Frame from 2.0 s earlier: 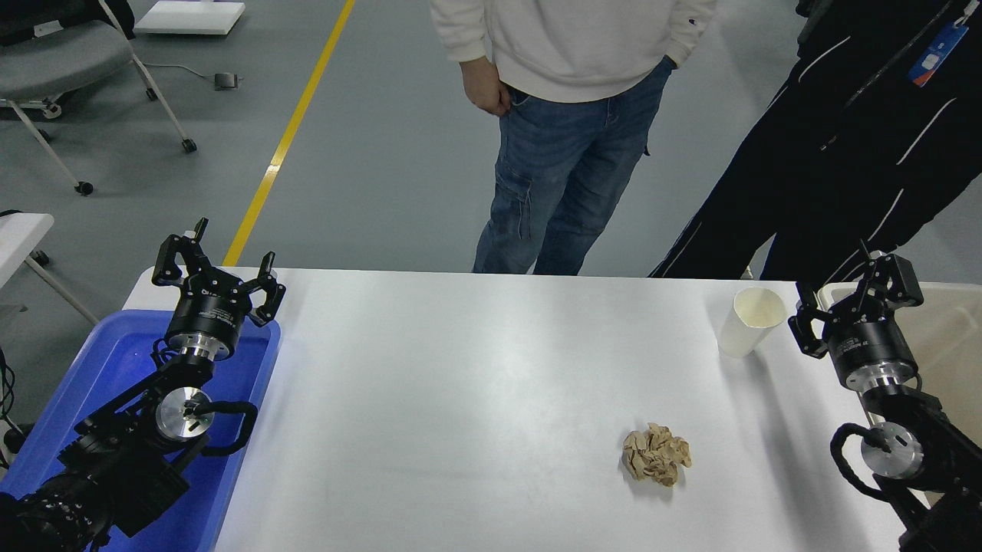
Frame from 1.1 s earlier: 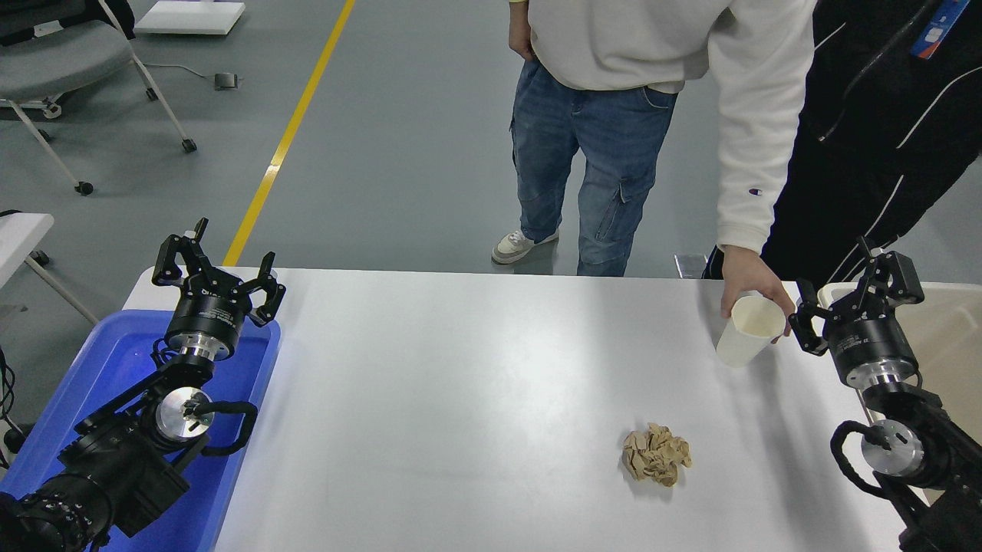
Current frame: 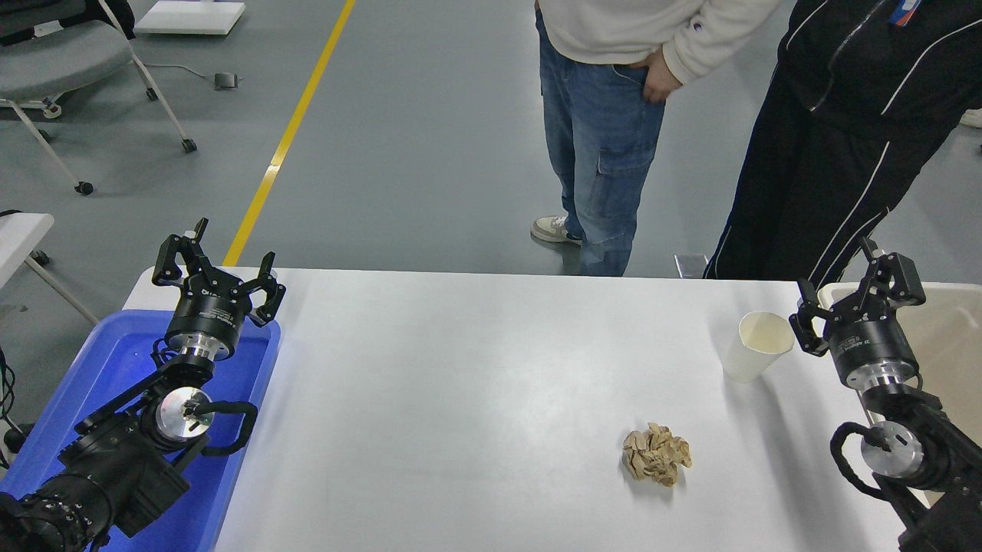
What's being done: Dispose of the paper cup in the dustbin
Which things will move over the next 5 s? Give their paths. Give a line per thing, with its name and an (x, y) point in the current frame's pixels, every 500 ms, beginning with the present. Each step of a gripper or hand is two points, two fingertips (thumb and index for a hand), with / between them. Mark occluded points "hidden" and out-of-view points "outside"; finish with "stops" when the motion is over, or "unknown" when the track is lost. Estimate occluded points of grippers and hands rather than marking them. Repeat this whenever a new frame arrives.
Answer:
right gripper: (802, 282)/(865, 239) (816, 278)/(881, 236) (841, 275)/(879, 224) (817, 268)/(838, 241) (784, 293)/(796, 291) (766, 306)/(777, 304) (741, 313)/(752, 311) (730, 321)/(738, 323) (733, 318)/(741, 320) (748, 321)/(756, 324) (761, 331)/(769, 336)
right hand of person in white sweater: (632, 66)/(646, 100) (461, 25)/(470, 40) (355, 22)/(363, 36) outside outside outside outside outside outside outside outside

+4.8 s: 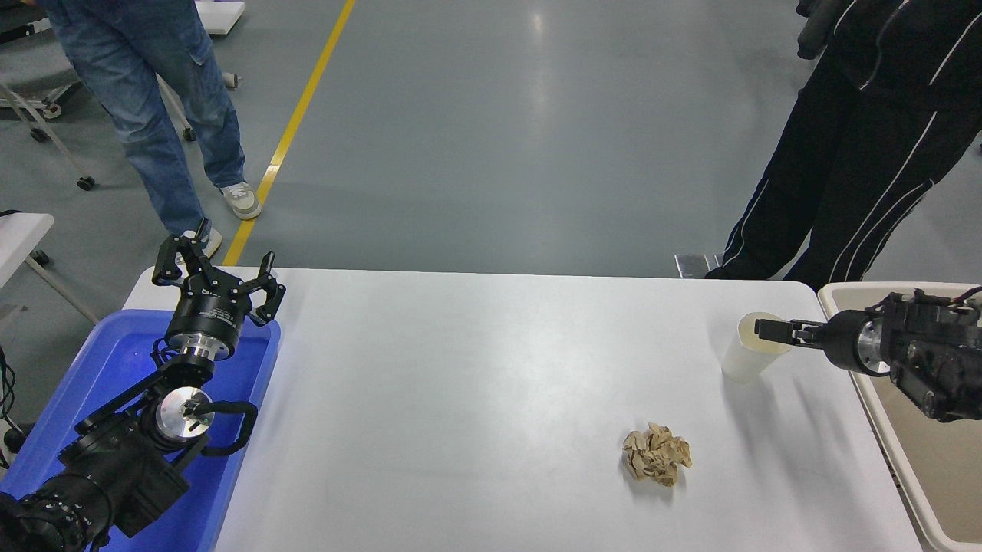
white paper cup: (756, 345) (758, 348) (758, 348) (761, 335) (823, 236) (859, 178) (940, 198) hidden hidden (951, 408) (904, 446)
right gripper: (755, 327)/(763, 330) (772, 339)/(779, 348) (778, 340)/(781, 350) (781, 327)/(785, 335) (847, 230)/(859, 235) (888, 173)/(901, 178) (972, 199)/(975, 205) outside outside (954, 400)/(964, 389) (949, 394)/(961, 382)
left hand of person in white sweater: outside (15, 38)/(18, 52) (39, 56)/(42, 72) (78, 55)/(82, 72) (67, 48)/(70, 63) (57, 49)/(60, 64) (54, 53)/(57, 69) stops
right hand of person in white sweater: outside (152, 2)/(166, 14) (176, 17)/(194, 32) (218, 35)/(235, 50) (187, 47)/(205, 64) stops

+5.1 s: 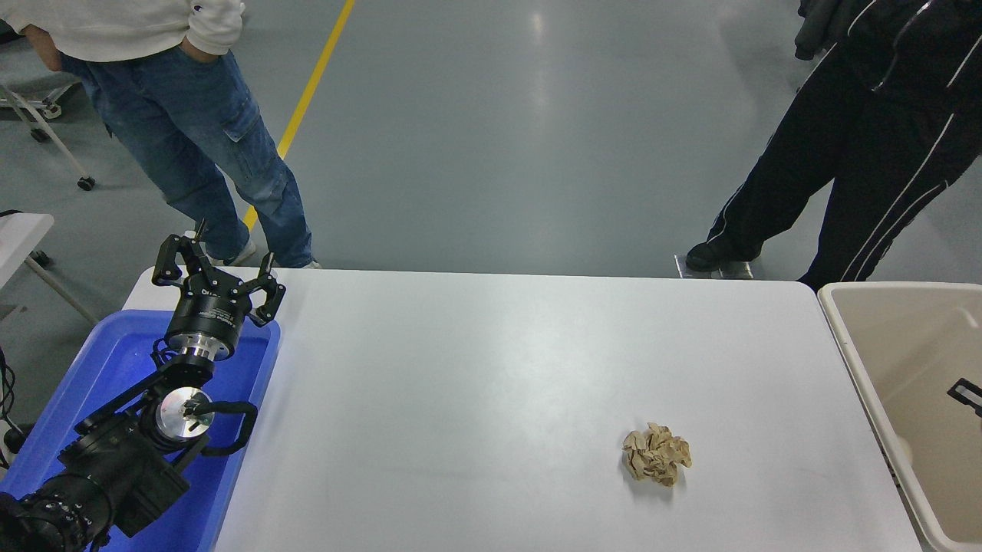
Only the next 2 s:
right gripper: (948, 393)/(960, 380) (956, 300)/(971, 289) outside (899, 156)/(944, 83) (851, 197)/(910, 140)
hand of person in black tracksuit: outside outside (872, 58)/(885, 61) (797, 73)/(810, 79) (745, 60)/(750, 67)

